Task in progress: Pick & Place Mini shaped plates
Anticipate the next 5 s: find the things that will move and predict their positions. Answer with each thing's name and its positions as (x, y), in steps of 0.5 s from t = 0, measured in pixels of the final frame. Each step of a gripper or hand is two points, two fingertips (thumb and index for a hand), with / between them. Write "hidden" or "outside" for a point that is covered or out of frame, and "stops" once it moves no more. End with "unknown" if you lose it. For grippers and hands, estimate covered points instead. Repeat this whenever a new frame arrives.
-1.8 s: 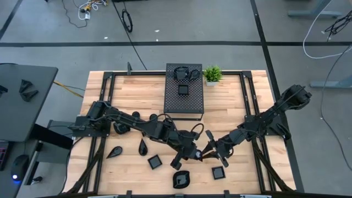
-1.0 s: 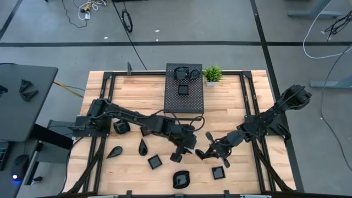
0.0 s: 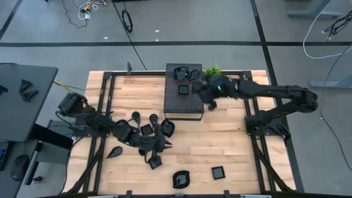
black teardrop mini plate: (197, 87) (196, 82) (195, 76) stops
hand on the right: outside outside (220, 197)/(220, 192) (221, 197)/(222, 193) (225, 197)/(226, 193) (227, 197)/(227, 193) (227, 197)/(227, 193) (229, 197)/(226, 192) (229, 197)/(226, 191) (229, 197)/(226, 191) outside
robot's left gripper: (172, 145)/(172, 147) (173, 142)/(173, 144) (173, 142)/(173, 144) (173, 142)/(173, 144) (173, 142)/(174, 144) (174, 142)/(174, 144) (174, 141)/(175, 143) stops
robot's right gripper: (195, 92)/(195, 92) (194, 80)/(194, 80) (194, 77)/(194, 77) (194, 78)/(194, 76) (198, 78)/(198, 76) (198, 77)/(198, 77) (195, 72)/(195, 72) (188, 69)/(188, 68) (191, 69)/(191, 69) (193, 70)/(193, 70) (195, 82)/(195, 81)

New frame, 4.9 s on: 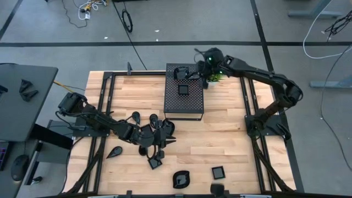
black leaf-shaped mini plate: (168, 128) (168, 128) (168, 128) (168, 128) (168, 128) (168, 128) (168, 128) (170, 131) (177, 137) (182, 128) (183, 96)
robot's left gripper: (176, 139)/(176, 141) (176, 139)/(176, 141) (176, 139)/(176, 141) (176, 139)/(176, 141) (174, 140)/(175, 142) (172, 140)/(173, 142) (173, 133)/(177, 138) (172, 133)/(175, 135) (174, 138)/(174, 139) (185, 149)/(185, 149) (185, 108)/(185, 108)
robot's right gripper: (195, 74)/(195, 74) (197, 83)/(197, 83) (200, 77)/(200, 77) (203, 76)/(203, 76) (203, 110)/(203, 110) (207, 133)/(207, 133) stops

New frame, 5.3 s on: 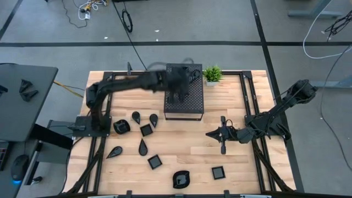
robot's left gripper: (182, 86)/(182, 86) (182, 75)/(182, 75) (182, 77)/(182, 77) (184, 75)/(185, 78) (175, 73)/(175, 73) (173, 73)/(173, 73) (171, 71)/(172, 71) (161, 98)/(161, 98) (150, 155)/(150, 156) (143, 162)/(144, 164) (156, 164)/(158, 171)

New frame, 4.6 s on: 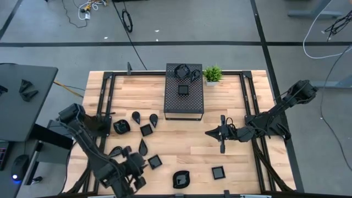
black square mini plate: (155, 162) (155, 162) (155, 162) (166, 153) (179, 143) (186, 120) (185, 88) stops
robot's left gripper: (145, 162)/(147, 166) (156, 163)/(158, 170) (158, 165)/(159, 170) (158, 166)/(159, 167) (168, 162)/(168, 162) (192, 116)/(192, 116) (186, 92)/(186, 92) (186, 92)/(186, 92) (185, 91)/(185, 91) (185, 91)/(185, 91) (186, 89)/(187, 94)

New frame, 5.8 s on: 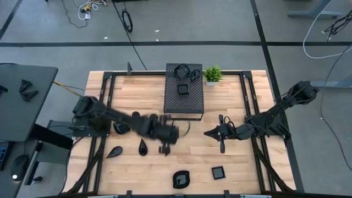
black teardrop mini plate: (143, 148) (143, 148) (143, 148) (143, 148) (146, 148) (150, 148) (150, 148) (150, 148) (151, 148) (151, 148) (161, 151)
robot's left gripper: (173, 134)/(173, 138) (157, 158)/(158, 160) (130, 149)/(134, 151) (134, 147)/(134, 147) (147, 154)/(147, 154) (161, 161)/(161, 161) (145, 153)/(145, 157) (150, 150)/(150, 152) (152, 149)/(151, 152) (152, 150)/(151, 151) (162, 156)/(162, 156)

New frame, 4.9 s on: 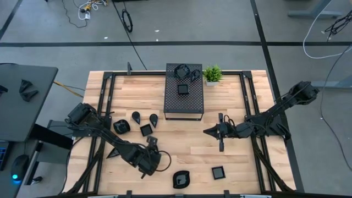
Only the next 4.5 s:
black teardrop mini plate: (152, 150) (180, 153) (190, 155) (191, 157) (192, 155) (195, 152) (198, 133) (201, 113) (196, 83) (195, 74)
robot's left gripper: (156, 153)/(156, 154) (185, 157)/(185, 158) (191, 163)/(191, 163) (192, 161)/(192, 161) (193, 159)/(193, 159) (196, 156)/(195, 158) (190, 147)/(186, 155) (178, 142)/(177, 148) (181, 141)/(181, 146) (182, 141)/(182, 146)
robot's right gripper: (203, 132)/(203, 132) (202, 152)/(202, 151) (196, 157)/(192, 150) (199, 162)/(194, 156) (198, 161)/(195, 156) (197, 159)/(196, 159) (200, 160)/(199, 159) (198, 120)/(198, 120) (193, 80)/(193, 80) (195, 77)/(194, 76)

